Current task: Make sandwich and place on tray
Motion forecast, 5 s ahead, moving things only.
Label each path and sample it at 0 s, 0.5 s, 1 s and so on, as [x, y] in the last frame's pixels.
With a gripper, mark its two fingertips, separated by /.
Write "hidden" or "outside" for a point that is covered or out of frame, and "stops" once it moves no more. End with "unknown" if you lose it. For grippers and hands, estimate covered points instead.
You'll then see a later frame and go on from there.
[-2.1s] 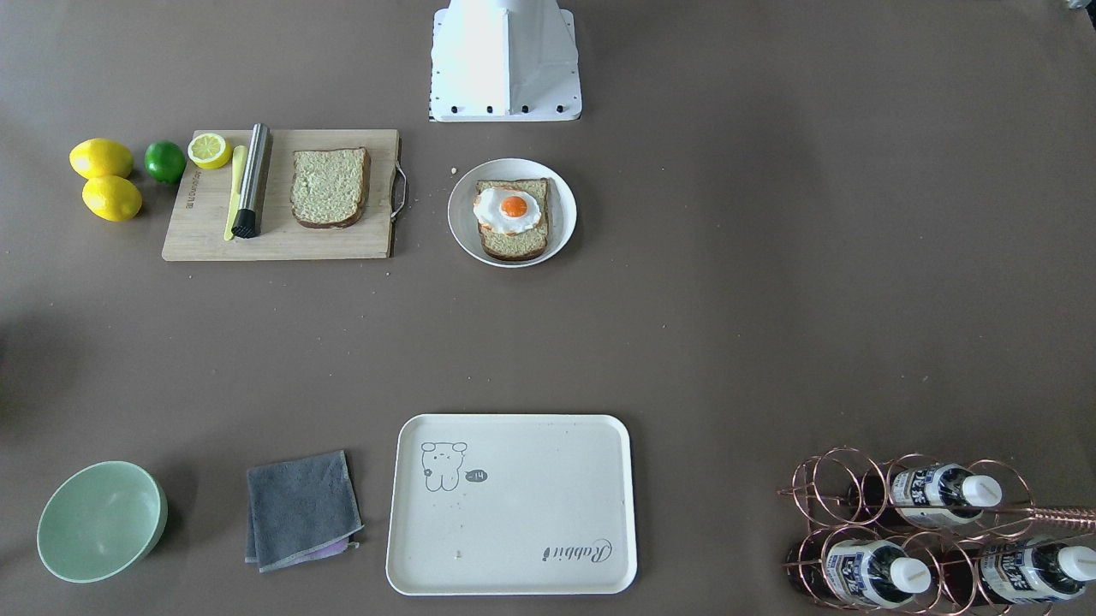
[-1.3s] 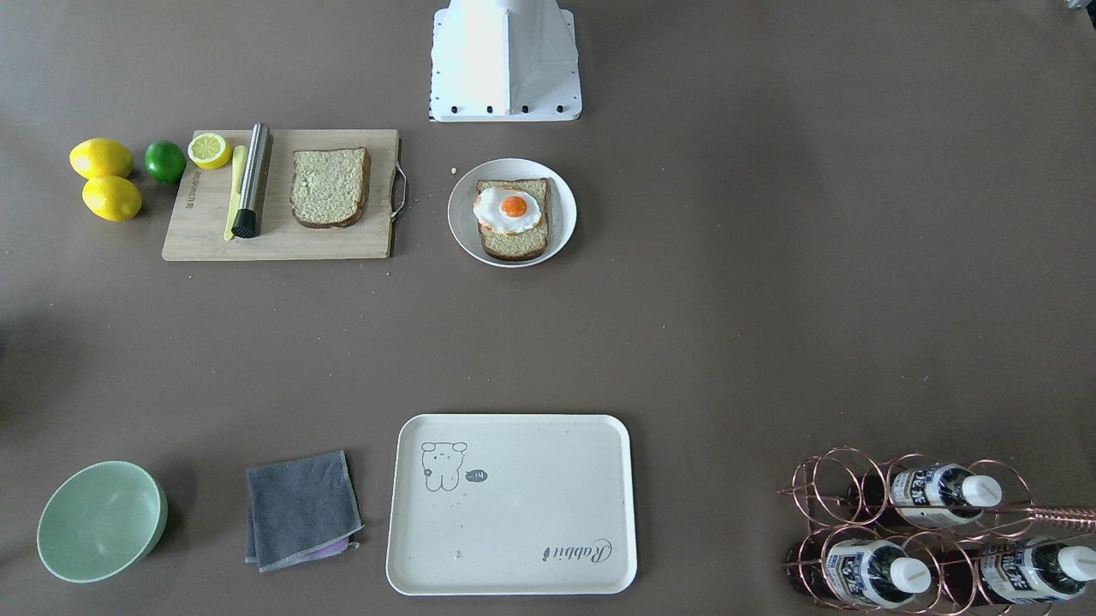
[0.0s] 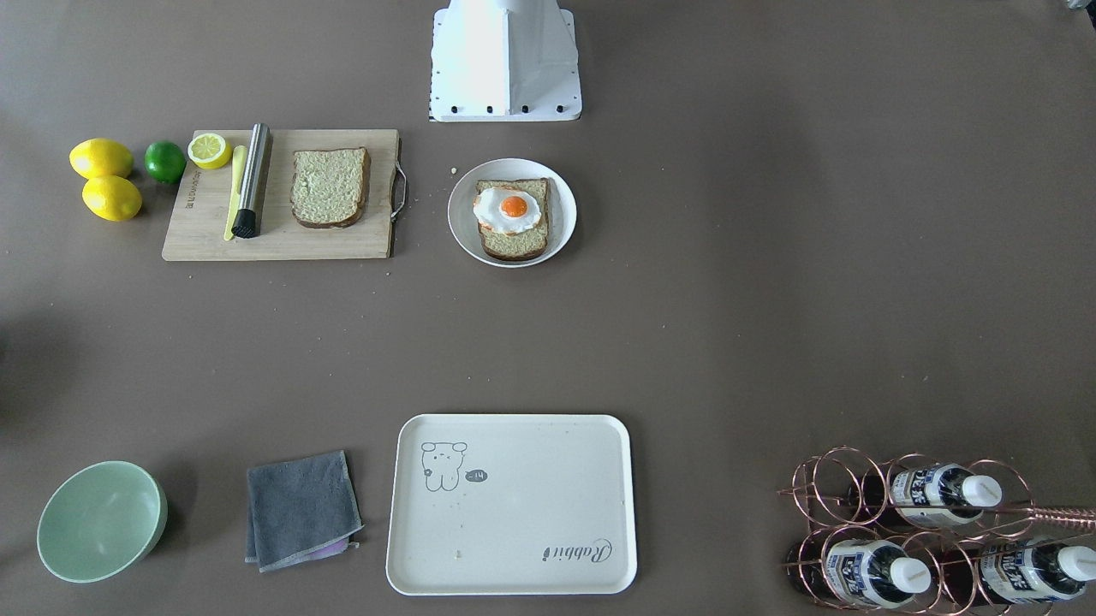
plain bread slice: [329, 187] [329, 187] [329, 187] [329, 187] [329, 187] [329, 187] [330, 186] [339, 186] [348, 185] [371, 185] [458, 185]
robot's left gripper: outside outside outside outside outside/[1092, 169] outside/[1090, 168] outside/[1090, 168] outside/[1088, 168] stops
robot's right gripper: outside outside [34, 203]/outside [204, 187]/[149, 192] [282, 176]/[228, 183] [309, 176]/[258, 183] [325, 185]/[280, 190] [320, 192]/[290, 195] [311, 192]/[307, 192] [341, 186]/[337, 186] [432, 187]/[428, 188]

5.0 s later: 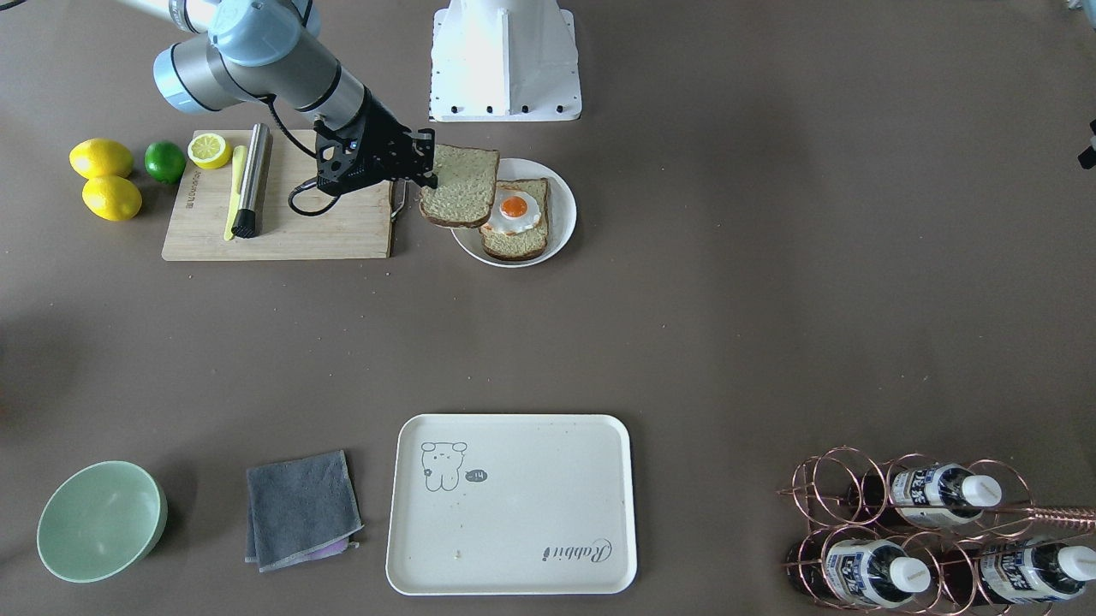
plain bread slice: [459, 185] [490, 190] [501, 197] [510, 204] [512, 204] [511, 204] [509, 204] [509, 204] [509, 204] [507, 204] [498, 203]
robot's left gripper: outside/[1081, 167] outside/[1080, 168] outside/[1080, 168] outside/[1078, 168] [1092, 188]/[1033, 178] [880, 213]/[830, 200] [726, 196]/[678, 185] [626, 193]/[579, 185] [593, 206]/[553, 200] [576, 212]/[552, 209] [560, 209]/[559, 209]
robot's right gripper: [433, 187]/[429, 188] [479, 194]/[475, 195] [488, 205]/[484, 206] [486, 211]/[482, 213] [501, 209]/[462, 221] [466, 224]/[414, 237] [368, 257]/[315, 266] [221, 263]/[168, 275] [148, 253]/[95, 266] [140, 251]/[87, 264] [139, 246]/[87, 259]

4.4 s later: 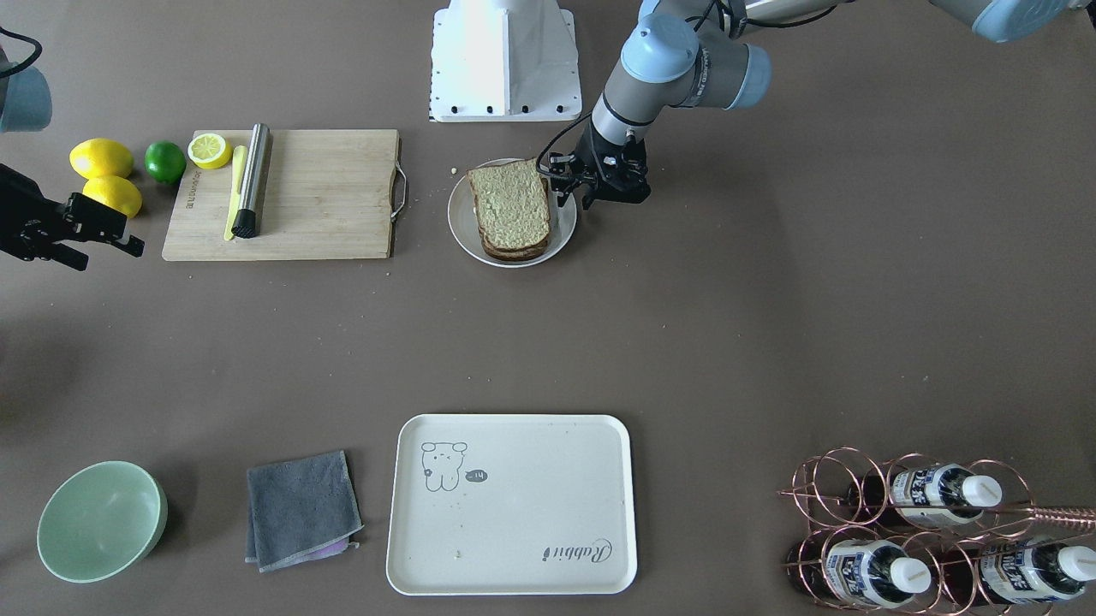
plain bread slice: [509, 204] [500, 203] [490, 202] [485, 249] [488, 361] [492, 441] [499, 468] [505, 478] [505, 482] stops
round white plate: [512, 212] [505, 211] [497, 211] [492, 259] [498, 371] [503, 451] [509, 477] [514, 486] stops
bread slice with fried egg: [512, 219] [505, 217] [497, 216] [490, 265] [495, 376] [499, 457] [505, 482] [510, 491] stops
robot's left gripper: [578, 212]/[552, 209] [563, 209]/[557, 208] [553, 210]/[552, 210] [553, 254]/[551, 254] [565, 371]/[563, 371] [574, 451]/[572, 451] [581, 475]/[580, 475] [585, 482]/[583, 482] [600, 484]/[569, 484] [656, 457]/[609, 455] [840, 404]/[769, 391]
robot's right gripper: [140, 251]/[87, 264] [139, 248]/[87, 260] [131, 235]/[79, 248] [107, 223]/[55, 236] [92, 197]/[39, 211] [86, 192]/[33, 206] [85, 192]/[32, 205] [88, 192]/[35, 205] [89, 192]/[36, 206] [77, 198]/[21, 212] outside

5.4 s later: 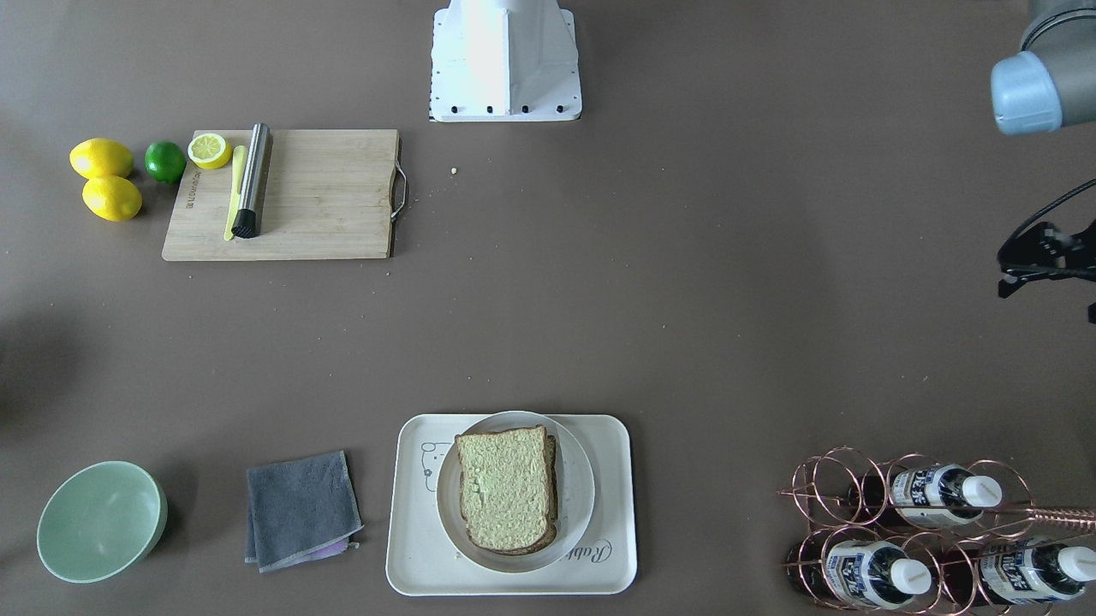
robot's left gripper: [1085, 319]/[1002, 296] outside outside outside outside stops

